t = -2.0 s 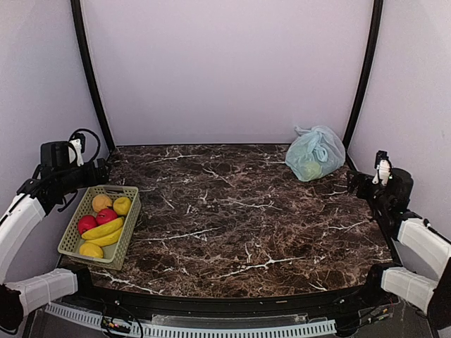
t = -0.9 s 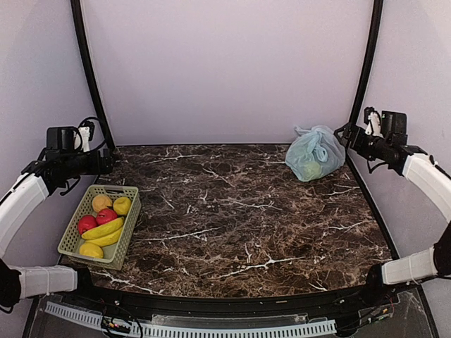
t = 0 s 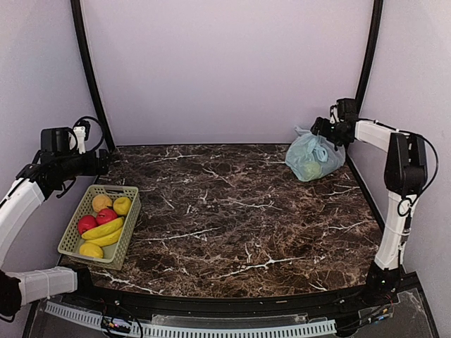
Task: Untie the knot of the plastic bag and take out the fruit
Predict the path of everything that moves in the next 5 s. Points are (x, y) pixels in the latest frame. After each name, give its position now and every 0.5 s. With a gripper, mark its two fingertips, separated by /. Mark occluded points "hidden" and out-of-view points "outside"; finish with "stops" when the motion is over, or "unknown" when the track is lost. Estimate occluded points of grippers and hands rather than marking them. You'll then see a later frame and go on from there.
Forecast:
light blue printed plastic bag: (316, 154) (315, 155) (316, 156) (316, 147) (299, 170) (281, 200) (267, 220) (252, 238) (247, 244) stops
robot's left gripper: (85, 157)/(111, 157) (85, 160)/(111, 160) (86, 161)/(111, 161) (103, 154)/(125, 157) (130, 146)/(149, 149) (145, 156)/(162, 159) (140, 172)/(159, 168) (163, 185)/(183, 186) (169, 196)/(186, 198) (194, 199)/(214, 202) (222, 199)/(241, 203)
robot's right gripper: (311, 130)/(328, 138) (307, 134)/(323, 141) (316, 139)/(317, 140) (322, 124)/(323, 125) (311, 122)/(312, 122) (284, 169)/(284, 169) (262, 205)/(263, 205) (244, 221)/(244, 220) (229, 213)/(246, 204) (264, 202)/(282, 196) (257, 216)/(272, 210)

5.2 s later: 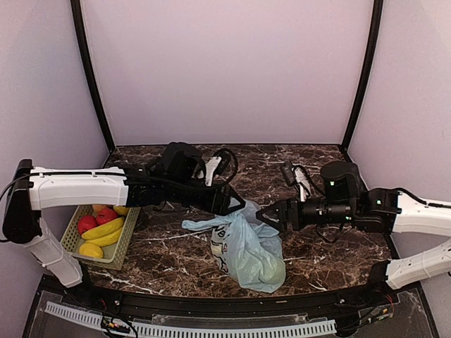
robot's left gripper: (228, 201)/(244, 204) (234, 204)/(239, 205) (237, 205)/(237, 205) (238, 197)/(239, 197) (225, 200)/(246, 204) (230, 207)/(246, 211) (238, 209)/(239, 209) (237, 206)/(237, 206) (226, 203)/(227, 203) stops
robot's right gripper: (257, 215)/(272, 210) (255, 217)/(269, 212) (241, 225)/(256, 219) (239, 223)/(251, 219) (246, 223)/(247, 223) (244, 220)/(244, 220) (244, 222)/(244, 222) (247, 224)/(247, 224) (250, 231)/(250, 231) (242, 216)/(252, 214) (237, 221)/(239, 221)

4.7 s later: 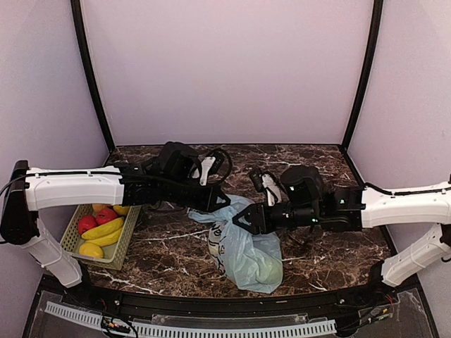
light blue printed plastic bag: (244, 244) (239, 239) (234, 234) (232, 234) (231, 237) (230, 239) (230, 241) stops
robot's left gripper: (228, 202)/(229, 202) (227, 203)/(227, 203) (216, 191)/(217, 191) (207, 196)/(208, 196) (182, 187)/(198, 185) (185, 214)/(203, 210) (198, 213)/(214, 207) (205, 214)/(215, 210) (210, 212)/(211, 212) stops
robot's right gripper: (233, 220)/(245, 218) (237, 218)/(237, 218) (238, 210)/(238, 210) (239, 227)/(239, 227) (239, 226)/(239, 226) (238, 226)/(239, 226) (238, 226)/(238, 226) (236, 231)/(236, 231) (234, 227)/(241, 223) (223, 220)/(230, 218) (224, 222)/(224, 221)

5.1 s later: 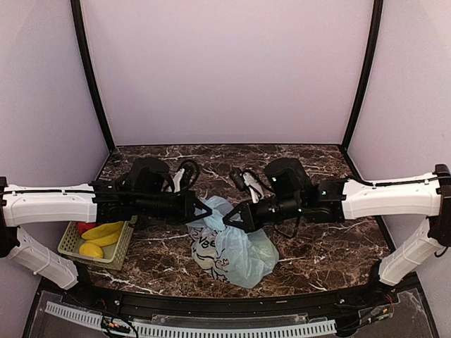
light blue printed plastic bag: (231, 244) (233, 241) (231, 240) (230, 240) (230, 239) (230, 237) (228, 234) stops
robot's left gripper: (210, 213)/(211, 212) (207, 211)/(208, 211) (203, 207)/(204, 207) (205, 206)/(205, 205) (205, 205)/(206, 205) (202, 194)/(202, 194) (199, 185)/(204, 183) (182, 181)/(197, 184) (213, 192)/(230, 208) (210, 197)/(227, 214) (215, 203)/(218, 206)
robot's right gripper: (224, 221)/(224, 221) (237, 212)/(238, 212) (243, 234)/(244, 234) (241, 220)/(249, 216) (233, 220)/(234, 219) (248, 206)/(248, 206) (254, 205)/(254, 205) (249, 208)/(249, 208) stops

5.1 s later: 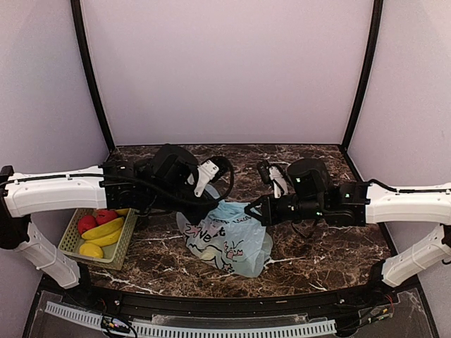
light blue printed plastic bag: (225, 232) (227, 230) (231, 224) (235, 220) (236, 218) (233, 221) (233, 221) (233, 222) (233, 220) (236, 211) (241, 197)
robot's left gripper: (216, 204)/(217, 205) (208, 199)/(209, 199) (193, 183)/(194, 183) (186, 178)/(187, 178) (179, 178)/(179, 178) (182, 178)/(182, 178) (183, 179)/(183, 179) (184, 180)/(184, 180) (185, 181)/(185, 181) (186, 149)/(187, 149) (184, 159)/(185, 159)
robot's right gripper: (246, 209)/(246, 209) (253, 204)/(253, 204) (270, 205)/(270, 205) (287, 201)/(289, 201) (296, 199)/(300, 200) (280, 169)/(292, 170) (277, 169)/(286, 170) (274, 169)/(281, 171) (272, 171)/(274, 172) (286, 109)/(286, 110) (295, 130)/(295, 130)

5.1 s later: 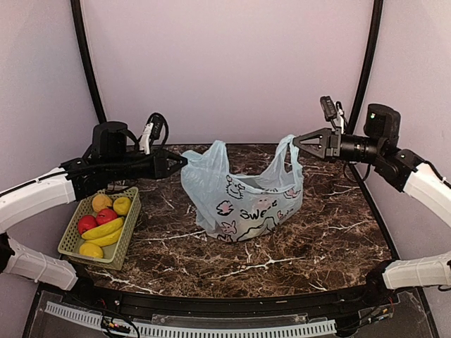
light blue printed plastic bag: (242, 195) (247, 199) (249, 201) (249, 201) (247, 191) (242, 173) (243, 171) (252, 161) (246, 177) (237, 196) (237, 196)
robot's left gripper: (182, 161)/(186, 161) (193, 124)/(205, 124) (233, 152)/(249, 158) (235, 155)/(255, 168) (231, 155)/(233, 157) (189, 88)/(190, 89) (202, 105)/(203, 105) (208, 99)/(209, 99) (177, 196)/(184, 200) (158, 168)/(169, 175) (198, 189)/(210, 208)
robot's right gripper: (294, 142)/(294, 142) (298, 144)/(298, 144) (296, 148)/(296, 148) (295, 148)/(295, 149) (296, 145)/(296, 145) (320, 96)/(320, 96) (308, 106)/(308, 106) (305, 81)/(305, 81) (275, 220)/(275, 220) (270, 218)/(270, 218) (270, 218)/(270, 218)

